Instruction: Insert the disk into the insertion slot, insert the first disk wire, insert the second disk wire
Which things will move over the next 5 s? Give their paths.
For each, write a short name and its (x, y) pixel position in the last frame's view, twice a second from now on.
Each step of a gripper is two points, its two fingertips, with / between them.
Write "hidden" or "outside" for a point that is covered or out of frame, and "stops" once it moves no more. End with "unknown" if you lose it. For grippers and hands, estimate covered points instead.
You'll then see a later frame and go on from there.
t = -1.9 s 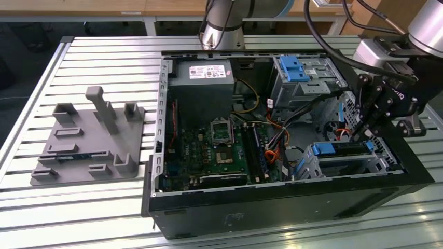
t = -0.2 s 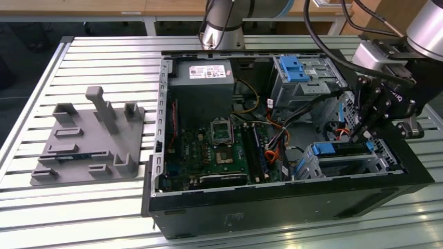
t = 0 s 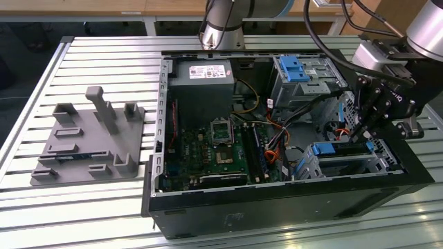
gripper: (355, 139)/(357, 142) (355, 139)/(357, 142) (355, 139)/(357, 142) (355, 140)/(357, 143) (355, 140)/(356, 143) (354, 141)/(356, 144) (353, 142)/(355, 145) (353, 143)/(355, 146) (352, 138)/(358, 147) (358, 131)/(365, 140) (366, 122)/(373, 132)

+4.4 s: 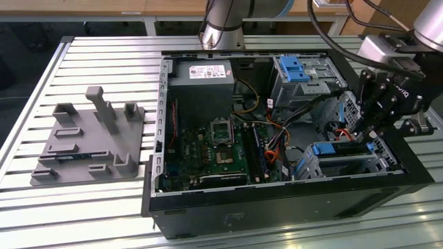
gripper: (357, 132)/(363, 142) (364, 124)/(371, 133) (369, 119)/(376, 128) (369, 119)/(376, 128) (369, 119)/(376, 128) (369, 118)/(376, 128) (368, 118)/(375, 127) (366, 115)/(373, 124) (364, 112)/(370, 121) (362, 111)/(368, 120) (356, 104)/(363, 111)

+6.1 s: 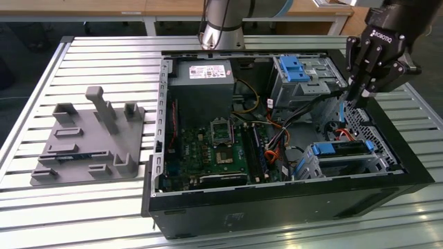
gripper: (349, 102)/(356, 108) (342, 104)/(348, 110) (339, 107)/(345, 113) (338, 112)/(345, 117) (339, 114)/(347, 119) (340, 115)/(347, 121) (338, 118)/(345, 123) (336, 120)/(342, 125) stops

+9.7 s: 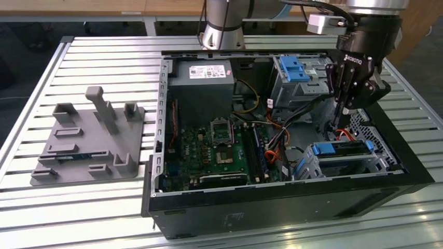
blue disk data cable: (338, 120) (338, 120) (338, 120) (338, 120) (338, 121) (339, 122) (339, 124) (339, 126) stops
gripper: (338, 124)/(340, 126) (340, 124)/(341, 125) (339, 124)/(341, 125) (340, 125)/(341, 127) (339, 125)/(341, 127) (340, 127)/(342, 129) (341, 130)/(342, 131) (342, 132)/(343, 134) (342, 134)/(344, 136) stops

